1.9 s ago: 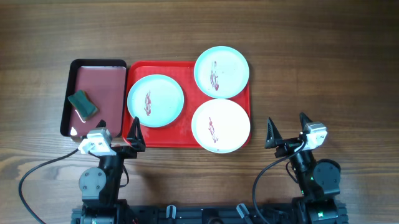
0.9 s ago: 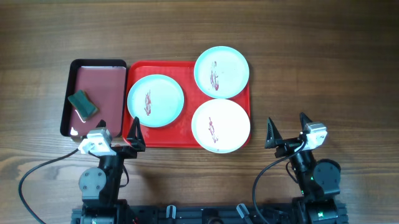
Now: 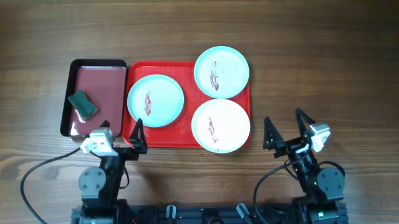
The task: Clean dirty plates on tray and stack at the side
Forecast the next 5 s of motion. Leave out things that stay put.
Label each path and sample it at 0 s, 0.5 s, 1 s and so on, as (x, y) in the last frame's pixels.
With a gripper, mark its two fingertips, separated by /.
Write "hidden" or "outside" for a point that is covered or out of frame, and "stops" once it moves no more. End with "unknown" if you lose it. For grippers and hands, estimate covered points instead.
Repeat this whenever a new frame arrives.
green and yellow sponge: (83, 105) hidden hidden hidden (84, 106) (85, 107) (97, 104) (115, 99) (138, 105) (163, 95) (139, 104)
robot's left gripper: (109, 121)/(139, 120) (100, 120)/(133, 112) (112, 108)/(141, 97) (82, 112)/(108, 92) (83, 114)/(108, 94) (80, 111)/(101, 96) (81, 107)/(94, 98) (97, 91)/(97, 91) (139, 100)/(139, 100) (163, 96)/(163, 96) (132, 108)/(132, 108)
robot's right gripper: (267, 117)/(296, 109) (250, 90)/(277, 79) (196, 76)/(217, 72) (178, 86)/(187, 85) (181, 97)/(181, 97) (180, 96)/(180, 96) (180, 95)/(180, 95) (179, 95)/(180, 95) (180, 96)/(180, 96) (181, 94)/(181, 94) (177, 96)/(178, 96)

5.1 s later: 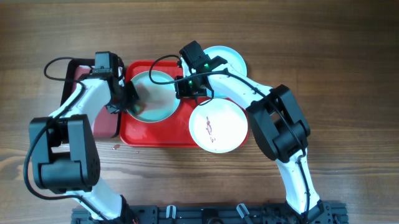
green and yellow sponge: (135, 106) (165, 95) (150, 105) (157, 108) (165, 112) (151, 100) (139, 96) (128, 92) (107, 93) stops
light blue plate: (153, 96) (154, 97) (153, 103) (153, 105) (153, 106) (152, 102) (154, 102) (155, 101) (163, 90) (174, 76) (162, 83)
robot's left gripper: (132, 103)/(132, 103) (163, 90)/(163, 90) (149, 102)/(149, 102) (161, 88)/(161, 88) (162, 113)/(163, 113) (144, 96)/(144, 96) (158, 109)/(158, 109) (154, 97)/(154, 97) (105, 88)/(105, 88) stops
robot's right gripper: (177, 96)/(178, 96) (179, 95)/(179, 95) (177, 96)/(177, 96) (178, 95)/(179, 95) (177, 97)/(177, 97) (177, 96)/(177, 96) (179, 95)/(179, 95) (179, 95)/(179, 95) (190, 84)/(190, 84) (194, 72)/(194, 72) (172, 78)/(173, 78)

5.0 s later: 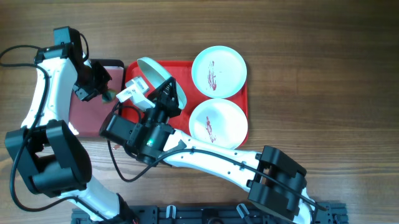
green and yellow sponge: (108, 96) (108, 96) (108, 99) (108, 99) (108, 99) (108, 98) (104, 94) (109, 87) (117, 92) (130, 105) (150, 117)
light blue plate: (162, 83) (189, 86) (291, 84) (284, 98) stops
white plate: (218, 126) (218, 126) (218, 126) (218, 126) (218, 126) (212, 123) (180, 107) (170, 105) (169, 108) (165, 113) (165, 113)
robot's left gripper: (107, 89)/(107, 89) (107, 90)/(107, 90) (107, 93)/(107, 93) (107, 93)/(107, 93) (107, 94)/(107, 94) (107, 94)/(107, 94) (107, 94)/(107, 94) (104, 74)/(104, 74) (113, 77)/(113, 77) (135, 98)/(135, 98) (153, 113)/(153, 113)
robot's right gripper: (172, 78)/(173, 78) (241, 54)/(241, 54) (313, 103)/(313, 103) (295, 94)/(304, 99) (243, 118)/(254, 119) (242, 130)/(242, 130) (201, 114)/(201, 114) (192, 108)/(202, 109) (197, 106)/(201, 106) (190, 109)/(190, 109) (189, 109)/(189, 109)

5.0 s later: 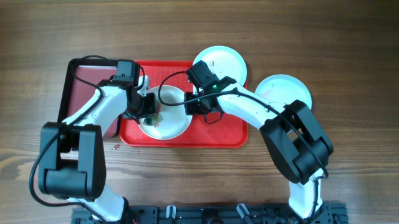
green and yellow sponge: (151, 118) (166, 115) (156, 122) (158, 118) (154, 112) (144, 118) (145, 126) (153, 121) (162, 114) (156, 120) (169, 116)
white plate: (165, 113) (164, 113) (163, 113) (163, 111) (161, 109) (159, 111) stops
robot's left gripper: (153, 112)/(153, 112) (154, 116)/(154, 116) (176, 121)/(176, 121) (146, 110)/(146, 110) (159, 118)/(159, 118) (165, 114)/(165, 114) (139, 121)/(139, 121) (178, 115)/(178, 115) (164, 111)/(164, 111) (163, 121)/(163, 121) (181, 109)/(181, 109)

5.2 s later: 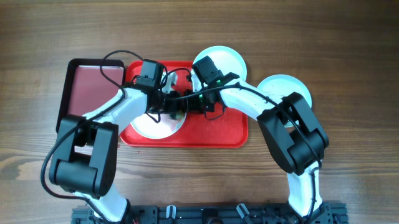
green and yellow sponge: (177, 113) (145, 120) (152, 118) (123, 93) (104, 93) (108, 101) stops
white plate: (158, 113) (156, 116) (156, 116) (163, 113) (175, 106) (178, 98) (175, 93) (171, 87) (280, 76) (284, 99) (285, 99)
robot's left gripper: (178, 106)/(178, 106) (135, 121)/(135, 121) (167, 115)/(167, 115) (112, 61)/(113, 61) (108, 95)/(109, 95) stops
robot's right gripper: (183, 111)/(183, 111) (179, 113)/(179, 113) (182, 112)/(182, 112) (181, 113)/(182, 113) (207, 95)/(207, 95) (192, 77)/(192, 77) (183, 72)/(183, 72) (192, 81)/(192, 80) (313, 87)/(313, 87) (291, 99)/(303, 106) (236, 88)/(243, 91)

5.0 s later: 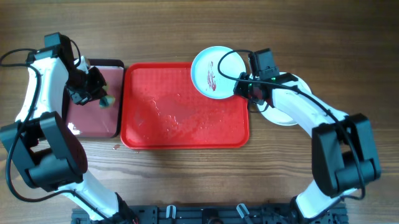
green and yellow sponge: (107, 100) (107, 100) (115, 100) (124, 99) (137, 100) (153, 103) (164, 108) (171, 114) (182, 118) (179, 121) (190, 125)
light blue plate: (219, 72) (181, 109) (178, 109) (174, 108) (172, 108) (173, 107) (173, 107) (173, 108) (174, 110) (176, 113) (176, 113)
robot's left gripper: (106, 94)/(106, 94) (106, 95)/(106, 95) (106, 94)/(106, 94) (116, 93)/(116, 93) (144, 94)/(144, 94) (154, 89)/(154, 89) (165, 107)/(165, 107) (152, 112)/(152, 112) (173, 100)/(173, 100) (172, 117)/(172, 117) (179, 125)/(179, 125)
robot's right gripper: (236, 88)/(243, 91) (202, 110)/(209, 110) (198, 93)/(205, 89) (198, 109)/(198, 109) (197, 101)/(200, 101) (196, 107)/(202, 108) (199, 106)/(200, 106) stops

